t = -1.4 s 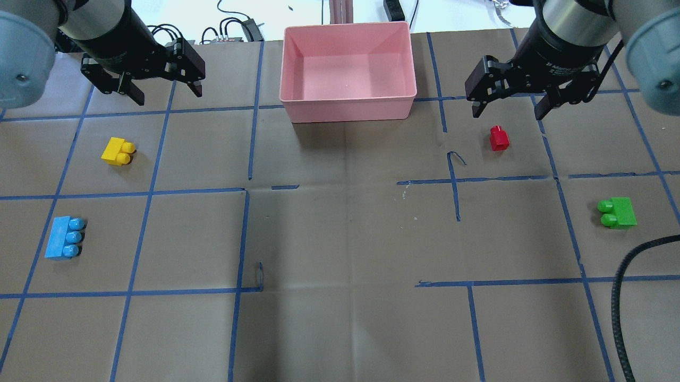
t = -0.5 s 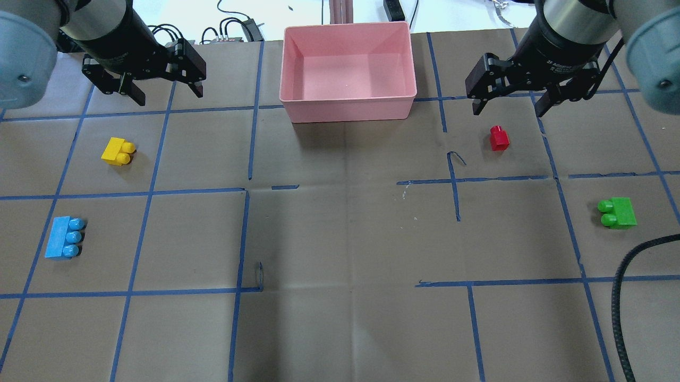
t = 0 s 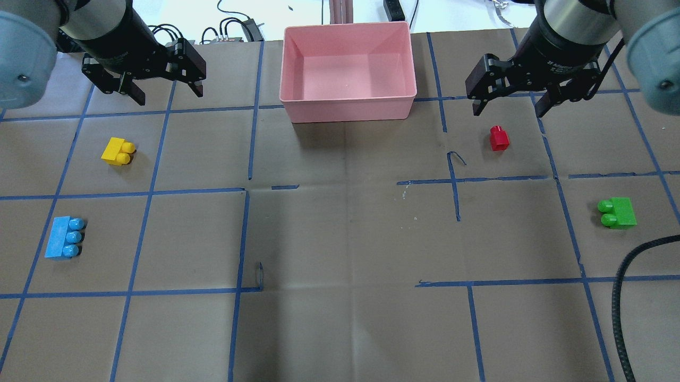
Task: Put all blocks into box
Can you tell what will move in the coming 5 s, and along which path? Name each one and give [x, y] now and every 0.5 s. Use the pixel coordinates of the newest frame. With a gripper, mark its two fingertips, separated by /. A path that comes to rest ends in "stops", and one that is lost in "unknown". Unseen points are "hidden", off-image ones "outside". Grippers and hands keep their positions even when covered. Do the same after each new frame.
robot's left gripper: [148, 101]/[200, 93] [146, 99]/[198, 91] [102, 96]/[155, 88] outside/[37, 122] outside outside/[24, 203] [22, 221]/[60, 217] [44, 227]/[78, 223] [50, 228]/[84, 225] [53, 230]/[86, 227] [58, 231]/[86, 228]
robot's right gripper: [477, 111]/[533, 113] [477, 111]/[534, 113] [477, 111]/[534, 113] [475, 116]/[532, 118] [476, 118]/[532, 121] [497, 124]/[550, 122] [569, 134]/[618, 131] [605, 161]/[654, 162] [605, 181]/[648, 183] [596, 193]/[637, 194] [590, 203]/[630, 204]

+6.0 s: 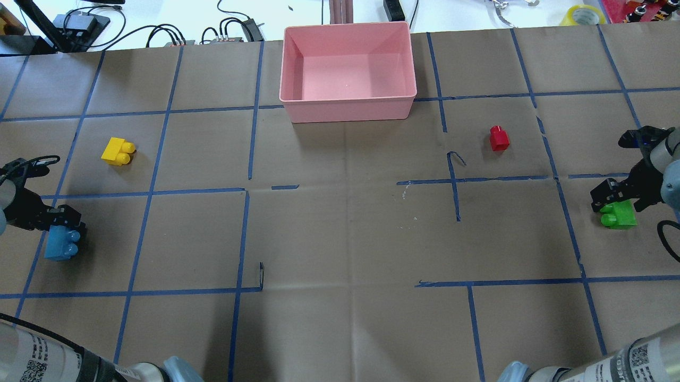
blue block: [64, 239] [43, 203] [73, 128] [142, 96] [241, 74] [290, 51] [310, 54] [326, 63] [331, 80] stops
green block: [617, 212] [617, 213] [617, 214] [619, 212] [647, 187] [662, 139] [603, 101] [541, 68] [493, 52] [429, 37] [369, 25]
robot's left gripper: [59, 229]/[81, 226] [41, 192]/[66, 192] [76, 116]/[100, 121] [173, 78]/[194, 87] [247, 62]/[268, 72] [288, 42]/[310, 49] [309, 41]/[330, 45] [317, 51]/[339, 53] [289, 34]/[325, 36] [207, 30]/[248, 27] [99, 62]/[139, 57]
robot's right gripper: [595, 209]/[635, 210] [595, 211]/[632, 211] [598, 213]/[626, 213] [603, 209]/[629, 210] [625, 186]/[654, 186] [645, 137]/[676, 135] [592, 81]/[620, 79] [512, 59]/[535, 61] [479, 46]/[502, 50] [413, 28]/[435, 36] [352, 18]/[375, 27]

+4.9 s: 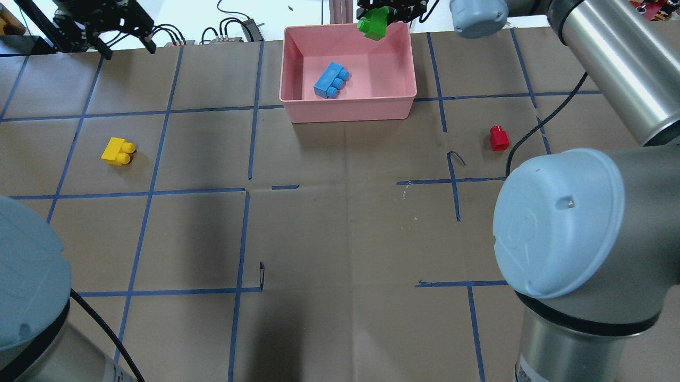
green block: [373, 22] [346, 41] [362, 68] [379, 95] stops
yellow block: [118, 152] [118, 152] [118, 152] [118, 152] [118, 152] [118, 152] [117, 152] [117, 153] [112, 149] [99, 126] [128, 87]
robot's left gripper: [114, 57]/[155, 52] [47, 83]/[86, 80] [70, 112]/[103, 112] [102, 142]/[129, 149] [108, 147]/[133, 156] [104, 142]/[131, 150] [108, 144]/[135, 152] [116, 149]/[134, 154] [111, 144]/[129, 150] [90, 118]/[111, 123] [133, 80]/[154, 86]
robot's right gripper: [360, 16]/[382, 25] [331, 33]/[356, 42] [333, 27]/[367, 38] [385, 28]/[422, 33] [456, 51]/[494, 44] [485, 112]/[522, 103] [486, 140]/[523, 135] [485, 144]/[521, 140] [482, 147]/[517, 143] [485, 144]/[514, 141] [486, 142]/[512, 139]

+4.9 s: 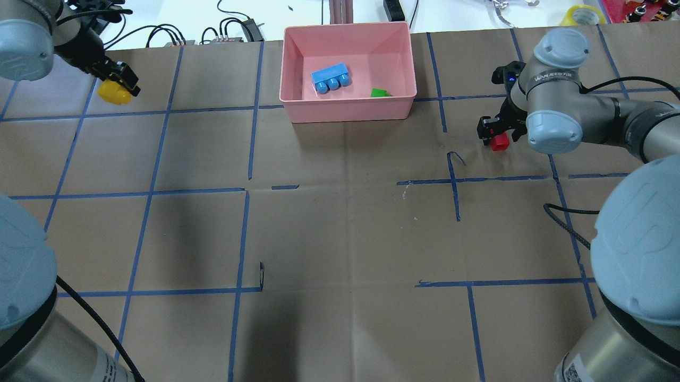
yellow block: [116, 90] [205, 66] [295, 42] [311, 61] [323, 81] [324, 101] stops
red block: [498, 138] [499, 138] [499, 139] [501, 130] [503, 121] [490, 95] [458, 68] [389, 50] [368, 43] [360, 59] [364, 81]
robot's left gripper: [122, 84]/[143, 91] [210, 59]/[232, 61] [288, 42]/[311, 39] [313, 52]/[335, 48] [298, 51]/[331, 46] [247, 36]/[288, 29] [190, 60]/[240, 58] [154, 112]/[207, 112] [151, 118]/[204, 118] [153, 118]/[206, 117] [141, 117]/[193, 117]
robot's right gripper: [486, 142]/[512, 139] [485, 143]/[511, 141] [490, 144]/[505, 143] [490, 136]/[504, 135] [497, 118]/[511, 117] [475, 93]/[489, 96] [421, 57]/[434, 64] [372, 46]/[385, 52] [356, 44]/[368, 50] [346, 28]/[369, 40] [345, 22]/[377, 39]

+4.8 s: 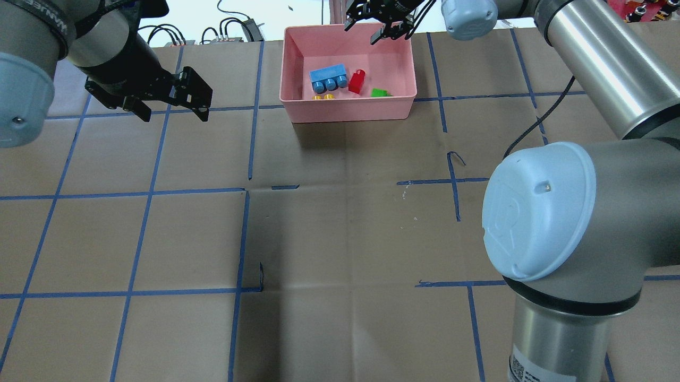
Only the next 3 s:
red block: [357, 81] [373, 82] stops
robot's right gripper: [344, 24]/[375, 41] [355, 15]/[389, 31] [400, 12]/[445, 19] [447, 72]/[503, 69] [470, 153]/[525, 147] [470, 159]/[525, 153] [472, 154]/[528, 149]

